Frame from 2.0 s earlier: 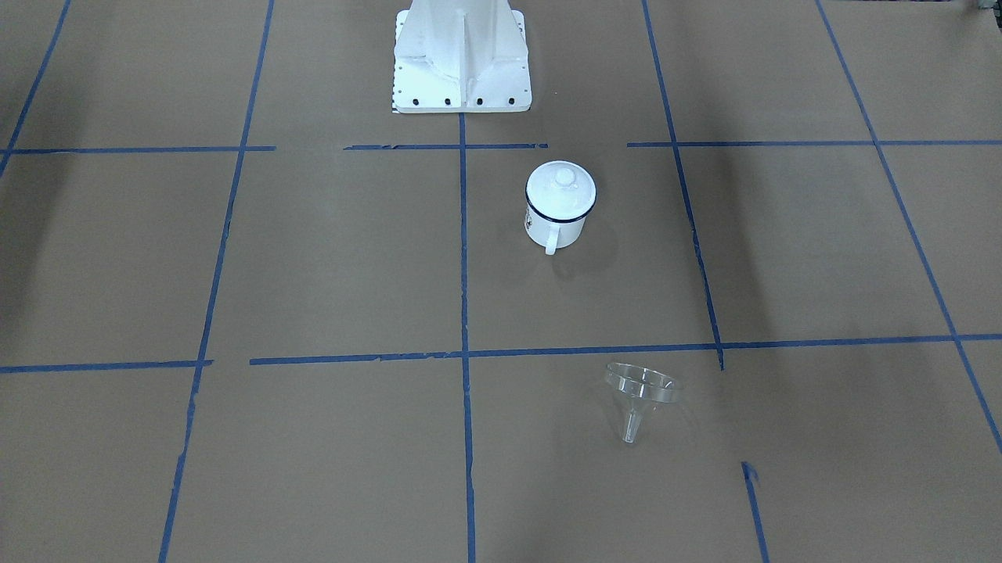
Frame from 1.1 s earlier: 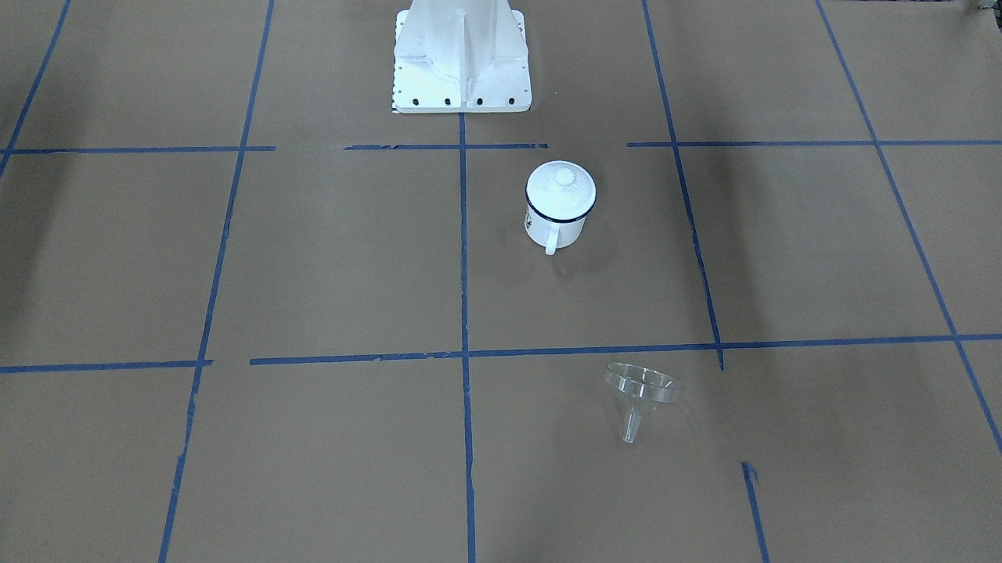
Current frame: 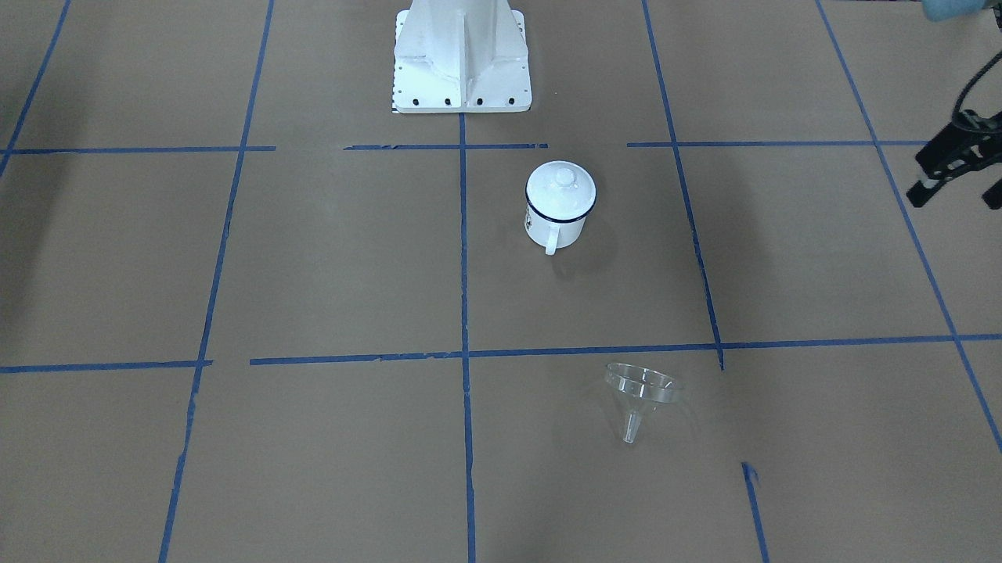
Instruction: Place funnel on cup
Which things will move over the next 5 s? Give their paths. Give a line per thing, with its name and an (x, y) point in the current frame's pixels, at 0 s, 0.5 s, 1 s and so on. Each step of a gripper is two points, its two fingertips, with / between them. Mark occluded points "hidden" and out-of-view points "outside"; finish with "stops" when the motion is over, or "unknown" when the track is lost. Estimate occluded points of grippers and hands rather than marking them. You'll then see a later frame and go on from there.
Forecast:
white round lid: (561, 186) (561, 186) (561, 186) (561, 186) (561, 187) (561, 187) (561, 188) (560, 189) (562, 188) (586, 181) (614, 192)
robot's left gripper: (929, 205)/(860, 201) (736, 185)/(672, 181) (638, 182)/(577, 181) (616, 187)/(557, 188) (594, 174)/(538, 175) (588, 181)/(542, 183) (579, 183)/(547, 184) (577, 182)/(546, 183) (572, 182)/(551, 183) (592, 164)/(570, 165) (647, 184)/(624, 184)

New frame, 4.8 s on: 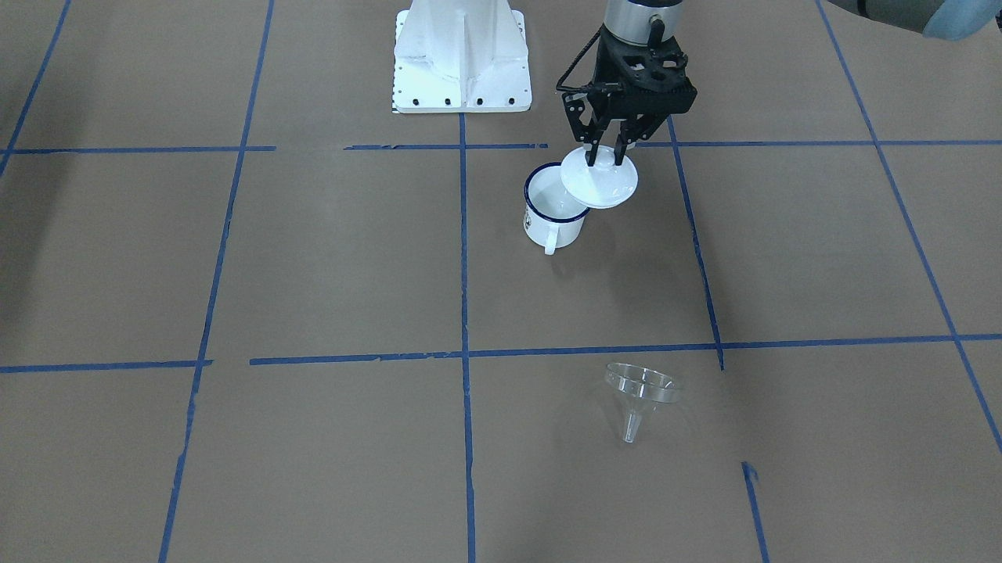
white round lid: (600, 177) (631, 212) (662, 246) (652, 251) (651, 252) (651, 252) hidden hidden hidden hidden (651, 252)
clear plastic funnel: (639, 394) (639, 394) (639, 394) (639, 394) (639, 394) (639, 394) (639, 394) (639, 394) (644, 376) (650, 357) (655, 339)
robot's left gripper: (622, 169)/(599, 169) (669, 209)/(647, 209) (676, 238)/(656, 238) (683, 241)/(654, 241) (691, 243)/(643, 244) (669, 269)/(623, 286) (627, 325)/(601, 359) (621, 354)/(602, 388) (622, 375)/(611, 393) (623, 389)/(621, 392) (629, 349)/(626, 352)

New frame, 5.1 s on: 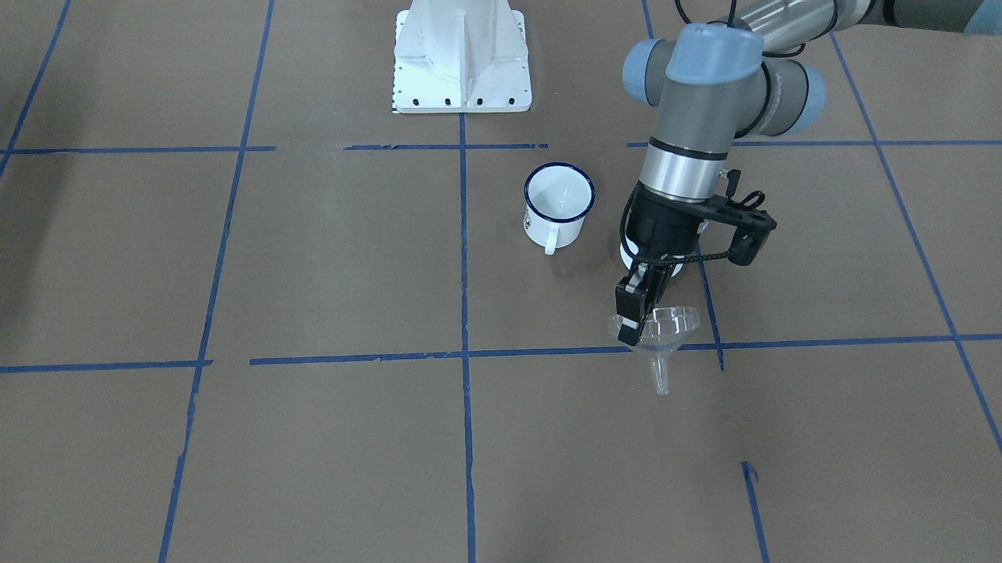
clear plastic funnel: (656, 336) (656, 270) (616, 197) (587, 157) (575, 156) (564, 155) (563, 173) (561, 187) stops
robot's left gripper: (629, 339)/(626, 342) (623, 246)/(620, 248) (566, 171)/(562, 172) (533, 150)/(530, 152) (531, 150)/(528, 151) (532, 155)/(528, 156) (542, 171)/(532, 173) (563, 166)/(516, 178) (594, 182)/(535, 191) (687, 245)/(622, 242) (857, 300)/(782, 291)

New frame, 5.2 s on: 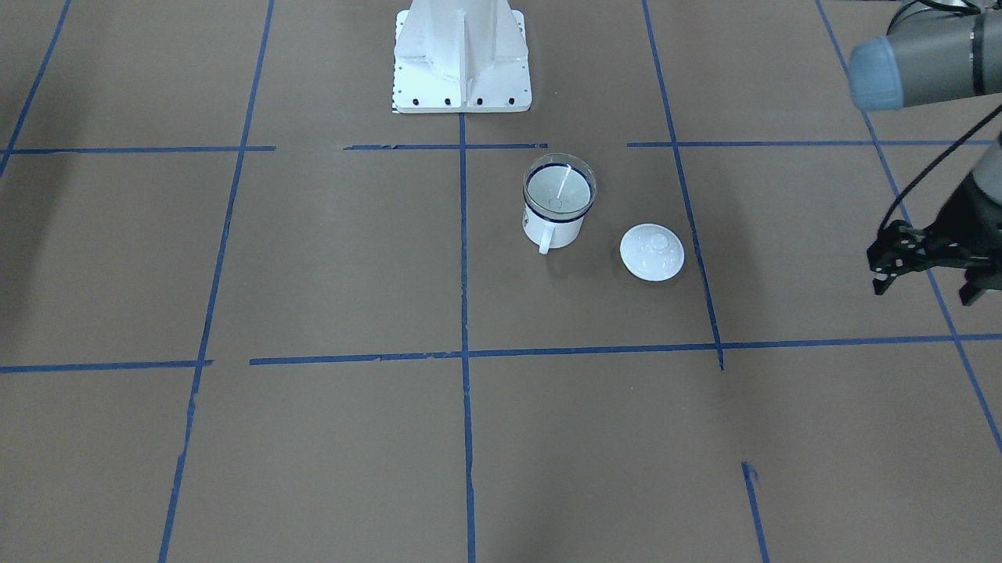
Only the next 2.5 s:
robot's left gripper: (943, 307)/(864, 296) outside outside stops

